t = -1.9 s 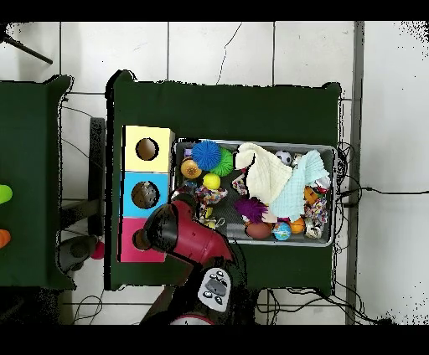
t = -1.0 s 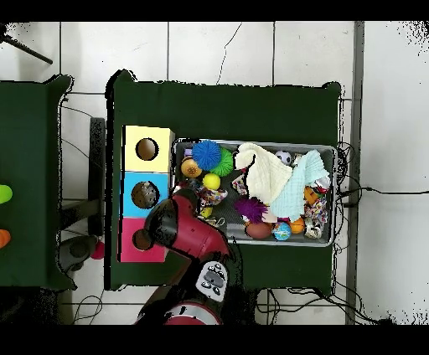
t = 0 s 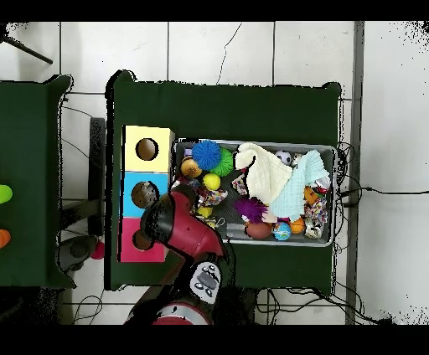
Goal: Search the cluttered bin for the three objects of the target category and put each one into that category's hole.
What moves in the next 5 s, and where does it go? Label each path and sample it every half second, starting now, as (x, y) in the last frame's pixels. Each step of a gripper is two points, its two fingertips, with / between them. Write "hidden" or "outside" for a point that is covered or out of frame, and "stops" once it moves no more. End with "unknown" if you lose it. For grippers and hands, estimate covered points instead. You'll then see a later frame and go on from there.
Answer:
gripper: (194, 177)/(204, 183) (185, 177)/(195, 184) (193, 173)/(203, 181) (201, 166)/(211, 173) (192, 164)/(201, 172) (186, 163)/(194, 172) (187, 162)/(195, 172) (186, 163)/(194, 173) (181, 167)/(189, 177) (180, 174)/(188, 184) (191, 173)/(199, 184)

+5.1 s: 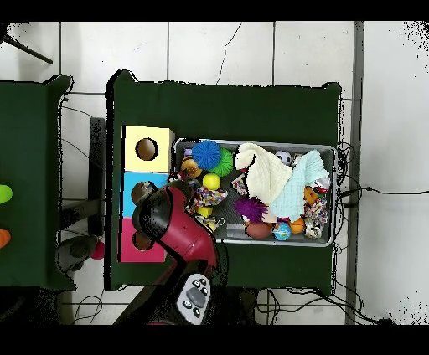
crumpled gray-blue wrapper: (191, 188) hidden hidden (191, 188) (192, 186) (195, 184) (196, 183) (192, 186) (187, 192) (184, 197) (184, 197)
yellow ball: (212, 182) (212, 182) (212, 182) (212, 182) (213, 182) (219, 184) (222, 186) stops
gripper: (191, 173)/(199, 184) (202, 172)/(209, 183) (194, 175)/(201, 185) (189, 179)/(196, 189) (190, 182)/(197, 192) (194, 178)/(202, 188) (195, 179)/(201, 186) (194, 180)/(199, 186) (189, 191)/(190, 192) (186, 196)/(187, 196) (190, 194)/(190, 195)

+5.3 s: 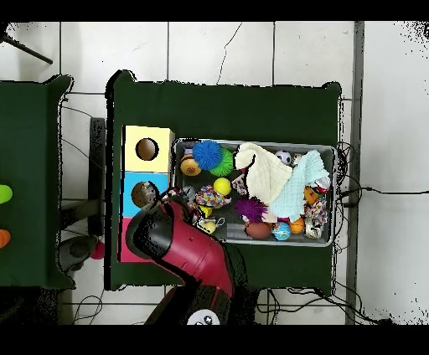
crumpled gray-blue wrapper: (185, 198) (174, 202) (157, 203) (153, 200) (154, 197) (155, 192) (156, 190) (154, 189) (150, 189) (147, 190) (146, 192)
gripper: (190, 196)/(190, 197) (180, 201)/(181, 201) (162, 203)/(163, 203) (153, 201)/(154, 202) (156, 197)/(157, 198) (158, 187)/(159, 188) (159, 187)/(159, 188) (158, 188)/(158, 189) (151, 186)/(152, 187) (149, 187)/(150, 188) (143, 183)/(154, 192)

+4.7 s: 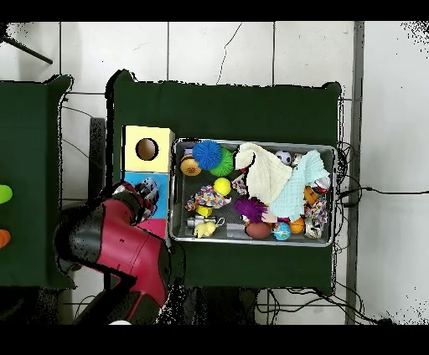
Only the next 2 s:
gripper: (149, 187)/(150, 187) (143, 183)/(154, 192) (144, 183)/(155, 193) (149, 185)/(161, 195) (172, 182)/(186, 190)

